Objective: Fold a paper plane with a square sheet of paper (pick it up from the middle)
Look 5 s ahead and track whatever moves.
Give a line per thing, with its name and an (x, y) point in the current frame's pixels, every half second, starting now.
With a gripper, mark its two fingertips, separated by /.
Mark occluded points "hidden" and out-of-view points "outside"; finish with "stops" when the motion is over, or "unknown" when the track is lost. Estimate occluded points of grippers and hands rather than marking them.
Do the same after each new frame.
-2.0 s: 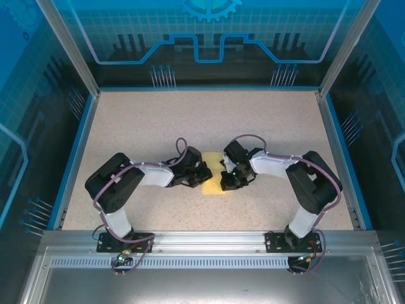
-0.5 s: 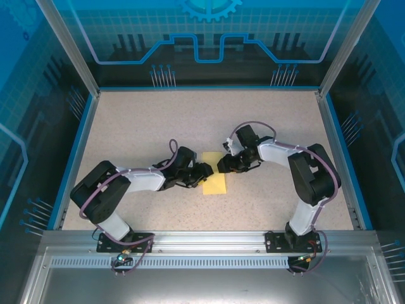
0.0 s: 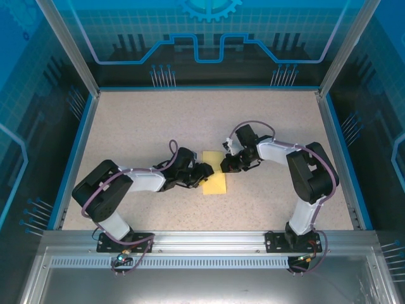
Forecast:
yellow paper sheet: (214, 173) (215, 172) (215, 172) (205, 162) (185, 144) (193, 153) (200, 159) (202, 162) (205, 165) (208, 167) (211, 170)
robot's left gripper: (207, 179)/(213, 174) (209, 179)/(215, 174) (213, 175)/(214, 175) (209, 153)/(209, 153) (192, 148)/(192, 148) (198, 161)/(199, 161) (206, 168)/(212, 171) (204, 151)/(224, 149) (158, 165)/(177, 152) (154, 168)/(172, 154) (181, 165)/(190, 160)
robot's right gripper: (221, 171)/(222, 171) (224, 170)/(225, 170) (223, 168)/(229, 168) (235, 151)/(254, 153) (249, 149)/(270, 154) (260, 152)/(280, 160) (260, 152)/(280, 160) (249, 152)/(266, 158) (196, 165)/(202, 164) (194, 175)/(199, 173) (211, 176)/(221, 174)

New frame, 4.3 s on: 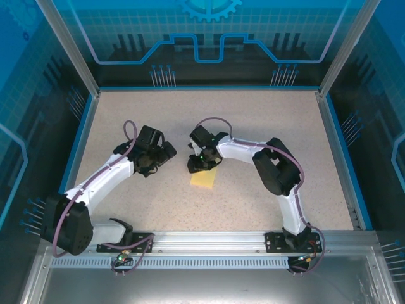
yellow paper sheet: (206, 167) (210, 169) (213, 171) (216, 173) (216, 173) (216, 173) (216, 174) (215, 172) stops
robot's left gripper: (153, 167)/(171, 154) (164, 166)/(179, 156) (208, 168)/(211, 167) (210, 171)/(211, 170) (209, 171)/(211, 170) (209, 170)/(210, 170) (209, 172)/(210, 172) (209, 172)/(210, 172) (207, 166)/(207, 166) stops
robot's right gripper: (192, 171)/(197, 170) (206, 184)/(212, 181) (225, 170)/(238, 173) (228, 186)/(237, 191) (223, 185)/(230, 190) (223, 187)/(229, 191) (226, 188)/(226, 188) (217, 180)/(217, 180) (214, 179)/(214, 180) (211, 177)/(212, 178) (210, 178)/(211, 178)

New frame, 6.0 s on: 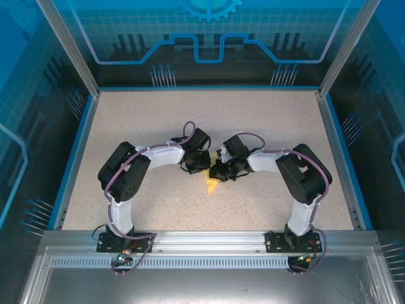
robot's left gripper: (206, 169)/(206, 169) (206, 169)/(206, 169) (206, 169)/(206, 169) (206, 169)/(206, 169) (203, 168)/(203, 168) (195, 164)/(195, 164) (205, 172)/(205, 172) (205, 176)/(205, 176) stops

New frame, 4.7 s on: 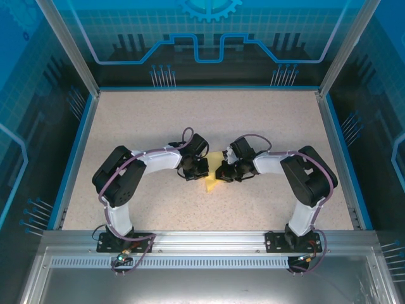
robot's left gripper: (204, 177)/(204, 177) (210, 169)/(210, 169) (209, 176)/(209, 176) stops
robot's right gripper: (216, 179)/(216, 179) (216, 179)/(216, 179) (216, 179)/(216, 179) (217, 178)/(217, 178) (227, 167)/(227, 167) (218, 170)/(218, 170) (230, 159)/(230, 159) (218, 183)/(218, 183) (214, 186)/(214, 186) (215, 190)/(215, 190) (213, 191)/(213, 191)

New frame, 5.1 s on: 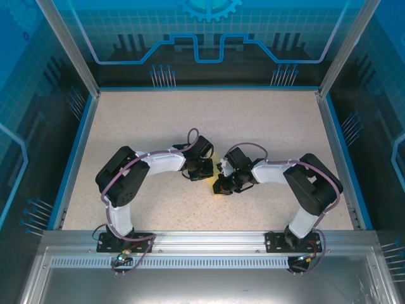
robot's left gripper: (209, 177)/(209, 177) (209, 177)/(209, 177) (209, 177)/(209, 177) (209, 177)/(209, 177) (209, 177)/(209, 177) (209, 177)/(209, 177) (209, 177)/(209, 177) (209, 176)/(209, 176) (196, 174)/(199, 173) (201, 187)/(201, 187) (203, 193)/(203, 193)
robot's right gripper: (214, 193)/(214, 193) (217, 187)/(217, 187) (214, 190)/(214, 190) (221, 185)/(221, 185) (218, 180)/(218, 180) (215, 182)/(215, 182) (217, 183)/(217, 183) (218, 181)/(218, 181) (213, 187)/(213, 187) (209, 185)/(209, 185) (209, 184)/(209, 184)

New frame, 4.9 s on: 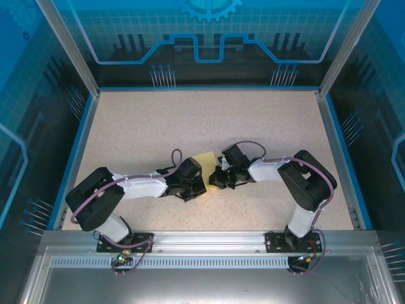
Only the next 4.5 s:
yellow paper sheet: (206, 170) (206, 170) (205, 170) (205, 170) (205, 170) (205, 170) (205, 170) (209, 163) (214, 154) (219, 146)
robot's left gripper: (203, 192)/(203, 192) (205, 193)/(205, 193) (204, 193)/(204, 193) (205, 193)/(205, 193) (207, 177)/(213, 176) (204, 177)/(207, 176) (200, 180)/(203, 179) (199, 179)/(202, 178) (194, 176)/(200, 174) (182, 164)/(198, 159)
robot's right gripper: (209, 184)/(209, 184) (208, 182)/(208, 182) (213, 176)/(213, 176) (224, 160)/(224, 160) (224, 164)/(234, 168) (217, 168)/(225, 171) (211, 168)/(218, 170) (207, 171)/(212, 173) (211, 170)/(211, 170) (222, 150)/(222, 150)

